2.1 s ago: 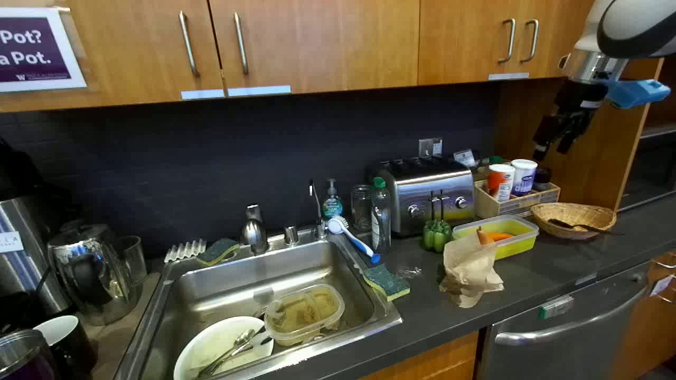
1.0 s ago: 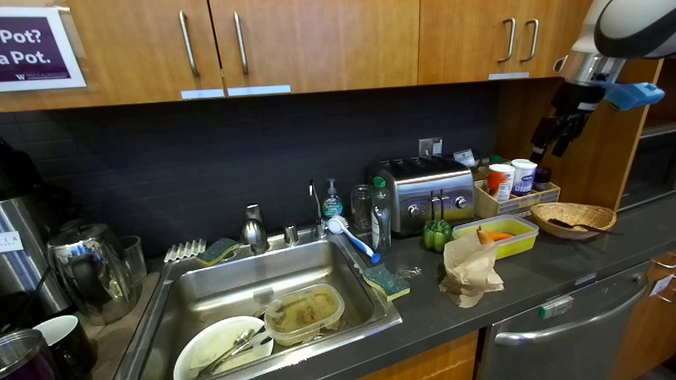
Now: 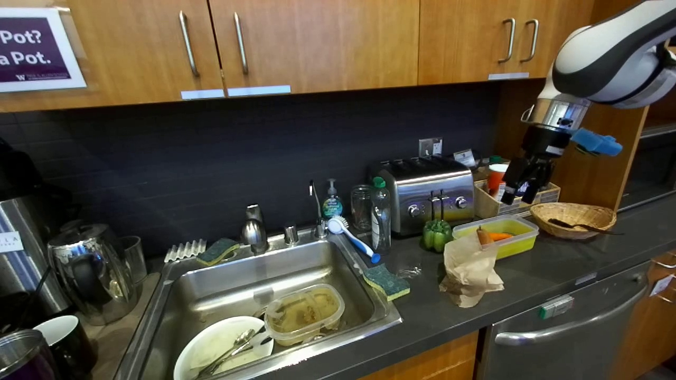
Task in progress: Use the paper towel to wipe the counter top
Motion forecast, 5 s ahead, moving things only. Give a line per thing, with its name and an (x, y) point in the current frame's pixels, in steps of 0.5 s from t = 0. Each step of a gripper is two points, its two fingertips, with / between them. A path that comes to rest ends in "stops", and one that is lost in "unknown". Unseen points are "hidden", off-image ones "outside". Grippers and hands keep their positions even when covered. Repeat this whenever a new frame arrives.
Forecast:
gripper: (525, 203)/(507, 204) (515, 217)/(493, 214) (504, 235)/(478, 227) (505, 249)/(475, 237) (509, 255)/(479, 242) (498, 248)/(471, 237) (490, 252)/(463, 239) (486, 258)/(458, 244) (499, 270)/(468, 255) (499, 271)/(471, 258) (483, 266)/(472, 260)

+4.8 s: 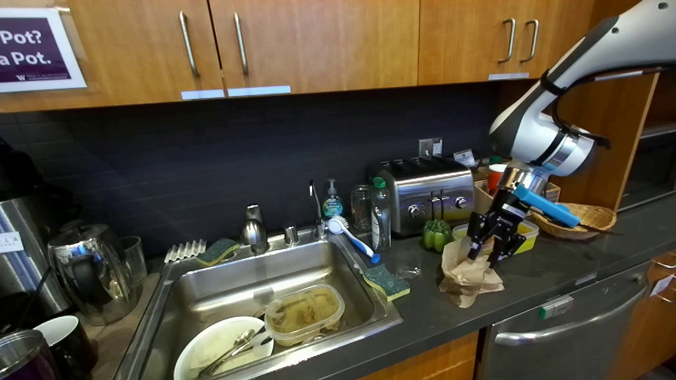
gripper: (489, 268)/(472, 260) (475, 262)/(475, 262) (474, 265)/(474, 265) (477, 275)/(477, 275) (473, 272)/(473, 272) (465, 272)/(465, 272) (465, 279)/(464, 279) (465, 283)/(465, 283) (470, 284)/(459, 282) (479, 281)/(453, 278) (479, 281)/(453, 278)

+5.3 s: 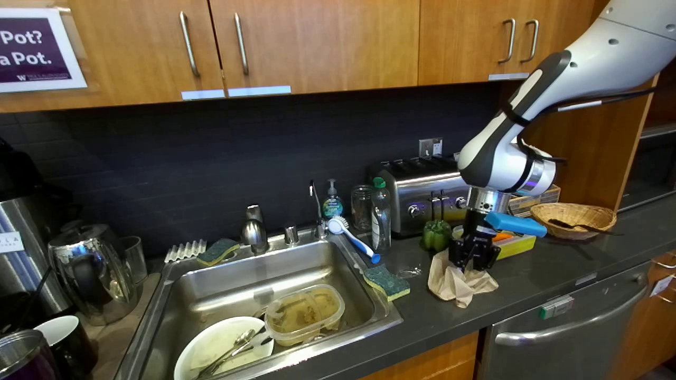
brown paper towel: (459, 278) (455, 275) (450, 271) (442, 264) (434, 258) (427, 256) (418, 252) (412, 249) (414, 252) (421, 263) (430, 272)
gripper: (473, 284)/(457, 282) (464, 285)/(464, 285) (460, 282)/(460, 282) (449, 270)/(448, 270) (443, 267)/(442, 267) (434, 263)/(434, 263) (427, 260)/(427, 260) (418, 254)/(418, 254) (421, 257)/(421, 257) (429, 272)/(429, 272) (440, 281)/(440, 281)

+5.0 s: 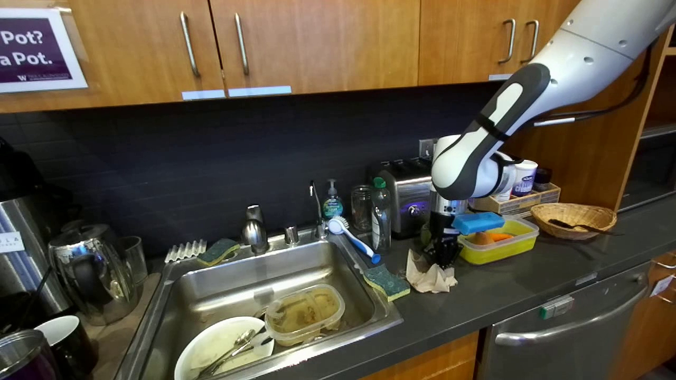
brown paper towel: (430, 272) (444, 282) (455, 288) (461, 290) (458, 289) (449, 282) (439, 270) (431, 259) (417, 255) (412, 252) (417, 261)
gripper: (440, 281)/(440, 281) (456, 291)/(455, 291) (467, 296)/(467, 296) (476, 302)/(476, 302) (470, 295)/(470, 295) (461, 286)/(461, 286) (453, 276)/(453, 276) (443, 268)/(443, 268) (429, 260)/(429, 260) (422, 257)/(422, 257) (426, 267)/(426, 267)

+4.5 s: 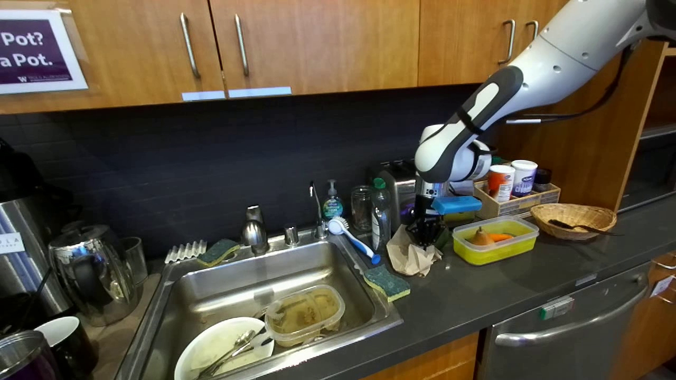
brown paper towel: (412, 252) (417, 261) (427, 269) (438, 276) (448, 283) (459, 287) (469, 292) (464, 291) (453, 284) (439, 276) (427, 267)
gripper: (422, 257)/(422, 257) (426, 268)/(426, 269) (431, 278)/(430, 278) (444, 287)/(444, 287) (462, 295)/(461, 295) (476, 303)/(476, 303) (485, 306)/(485, 306) (480, 299)/(479, 299) (467, 288)/(467, 288) (451, 277)/(451, 277) (436, 269)/(436, 269)

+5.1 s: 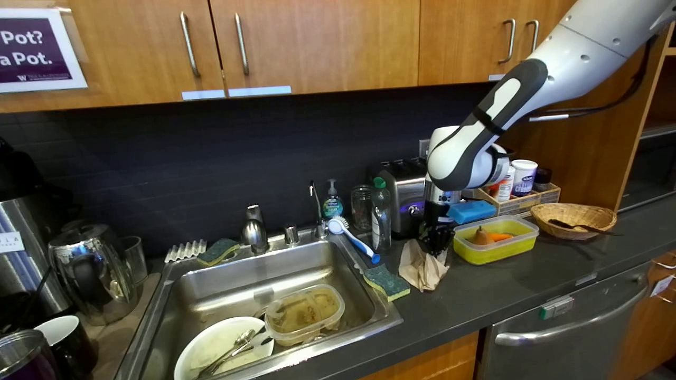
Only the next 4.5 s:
gripper: (433, 267)/(432, 267) (426, 261)/(425, 261) (430, 268)/(430, 268) (437, 277)/(437, 277) (439, 276)/(435, 278) (444, 270)/(429, 277) (445, 252)/(423, 261) (453, 238)/(430, 246) (483, 232)/(456, 239) (511, 233)/(480, 238)

